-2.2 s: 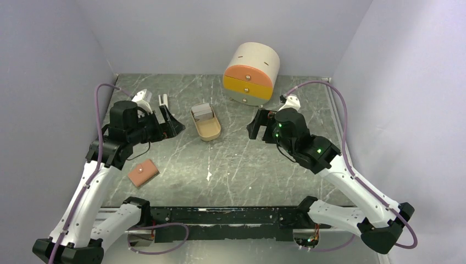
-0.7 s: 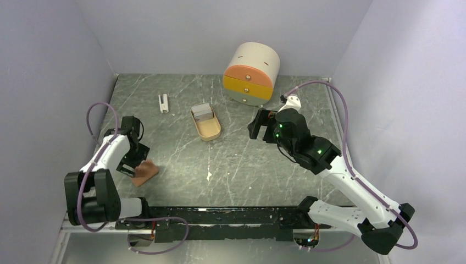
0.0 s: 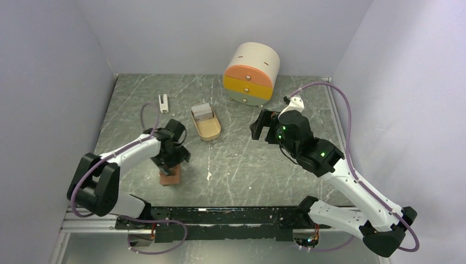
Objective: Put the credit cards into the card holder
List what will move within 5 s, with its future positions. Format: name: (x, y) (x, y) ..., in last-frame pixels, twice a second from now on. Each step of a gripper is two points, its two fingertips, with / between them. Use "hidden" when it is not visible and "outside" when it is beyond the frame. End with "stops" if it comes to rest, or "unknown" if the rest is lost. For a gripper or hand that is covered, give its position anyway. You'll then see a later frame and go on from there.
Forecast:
brown card holder with blue sleeves: (170, 173) (178, 172) (190, 172) (202, 172) (210, 171) (210, 168) (213, 168) (221, 167) stops
robot's left gripper: (173, 174)/(186, 162) (185, 154)/(200, 144) (160, 170)/(174, 159) (186, 174)/(198, 166) (213, 166)/(224, 160) (189, 161)/(200, 157) (206, 178)/(212, 175) (216, 171)/(222, 168) (201, 172)/(205, 168) (200, 174)/(205, 171) (200, 176)/(205, 172)
robot's right gripper: (252, 125)/(274, 128) (251, 128)/(273, 131) (247, 133)/(268, 135) (241, 131)/(262, 132) (244, 142)/(263, 146) (241, 150)/(256, 155) (239, 154)/(252, 158) (237, 158)/(248, 162) (221, 161)/(227, 163) (220, 166)/(226, 167) (225, 166)/(225, 166)

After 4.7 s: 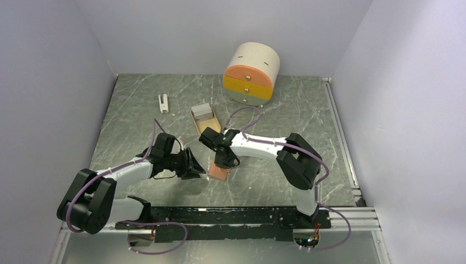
robot's left gripper: (200, 175)/(205, 172) (201, 175)/(206, 171) (201, 167)/(208, 162) (199, 167)/(209, 161) (200, 166)/(209, 161) (201, 168)/(209, 163) (202, 168)/(209, 164) (205, 165)/(212, 160) (206, 168)/(213, 163) (211, 174)/(217, 171) (214, 171)/(215, 171)
robot's right gripper: (223, 166)/(225, 167) (228, 164)/(228, 164) (222, 162)/(223, 162) (218, 161)/(218, 161) (219, 156)/(219, 156) (222, 156)/(222, 156) (237, 165)/(237, 165) (227, 157)/(227, 157) (228, 159)/(228, 159) (231, 161)/(231, 161) (232, 161)/(237, 162)

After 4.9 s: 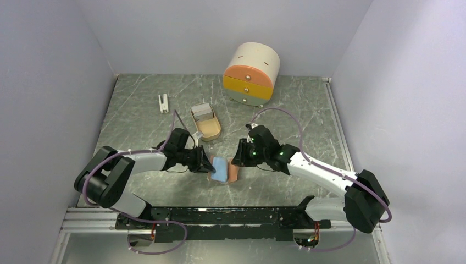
brown card holder with blue sleeves: (224, 170) (221, 166) (221, 168) (219, 171) (217, 172) (216, 172) (215, 173) (211, 171) (209, 178) stops
robot's left gripper: (214, 171)/(215, 171) (212, 167)/(213, 167) (210, 170)/(211, 169) (202, 175)/(205, 173) (204, 173)/(208, 170) (204, 172)/(205, 171) (202, 173)/(203, 172) (200, 171)/(201, 171) (198, 177)/(199, 177) stops
robot's right gripper: (232, 162)/(237, 162) (215, 164)/(223, 164) (220, 168)/(224, 168) (224, 174)/(227, 173) (214, 171)/(216, 171) (212, 172)/(215, 172) (206, 145)/(209, 143) (208, 116)/(214, 109) (204, 121)/(207, 105) (203, 122)/(203, 107) (202, 117)/(203, 106)

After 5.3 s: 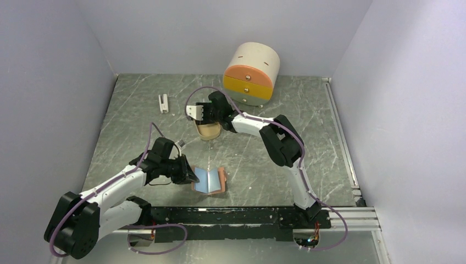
brown card holder with blue sleeves: (209, 180) (209, 180) (209, 180) (209, 180) (209, 180) (210, 179) (210, 179) (213, 174) (215, 171) stops
silver-white credit card: hidden hidden hidden hidden hidden hidden (204, 113) (210, 140) (217, 164) (219, 171) (219, 171)
robot's left gripper: (198, 180)/(199, 180) (198, 181)/(199, 180) (198, 181)/(199, 180) (198, 181)/(199, 180) (198, 180)/(199, 179) (198, 181)/(199, 180) (199, 180)/(200, 179) (204, 173)/(205, 172) (204, 173)/(207, 171) (199, 178)/(203, 175) (197, 176)/(199, 174)
robot's right gripper: (202, 116)/(202, 107) (203, 115)/(203, 109) (204, 113)/(204, 110) (204, 112)/(204, 111) (206, 111)/(206, 110) (206, 111)/(206, 111) (208, 114)/(208, 114) (211, 129)/(211, 129) (220, 166)/(220, 166) (222, 171)/(222, 171) (221, 171)/(221, 171)

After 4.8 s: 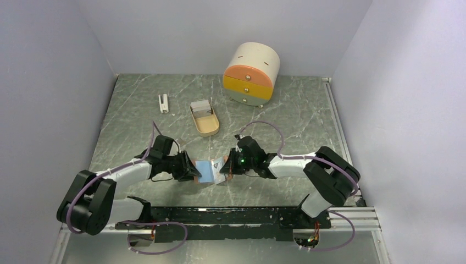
silver-white credit card: (219, 171) (218, 171) (216, 168) (217, 168) (218, 167) (219, 168) (220, 169) (219, 169) (217, 170) (213, 171) (208, 172)
robot's right gripper: (221, 171)/(221, 171) (219, 171)/(220, 171) (217, 169)/(217, 169) (220, 168)/(220, 168) (220, 165)/(220, 165) (219, 168)/(219, 168) (218, 170)/(218, 170) (216, 170)/(218, 171) (216, 169)/(221, 170) (210, 172)/(215, 172) (206, 172)/(209, 172)

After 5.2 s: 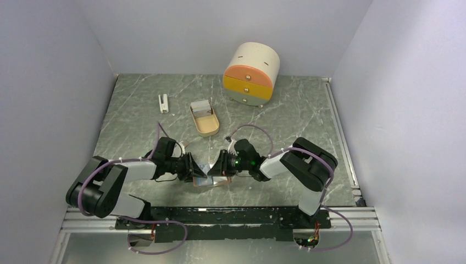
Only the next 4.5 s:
robot's right gripper: (208, 173)/(210, 174) (215, 173)/(216, 174) (217, 174)/(219, 174) (218, 174)/(219, 174) (217, 174)/(218, 175) (217, 175)/(218, 175) (217, 175)/(218, 175) (222, 171)/(225, 172) (224, 161)/(230, 161) (221, 169)/(226, 169)

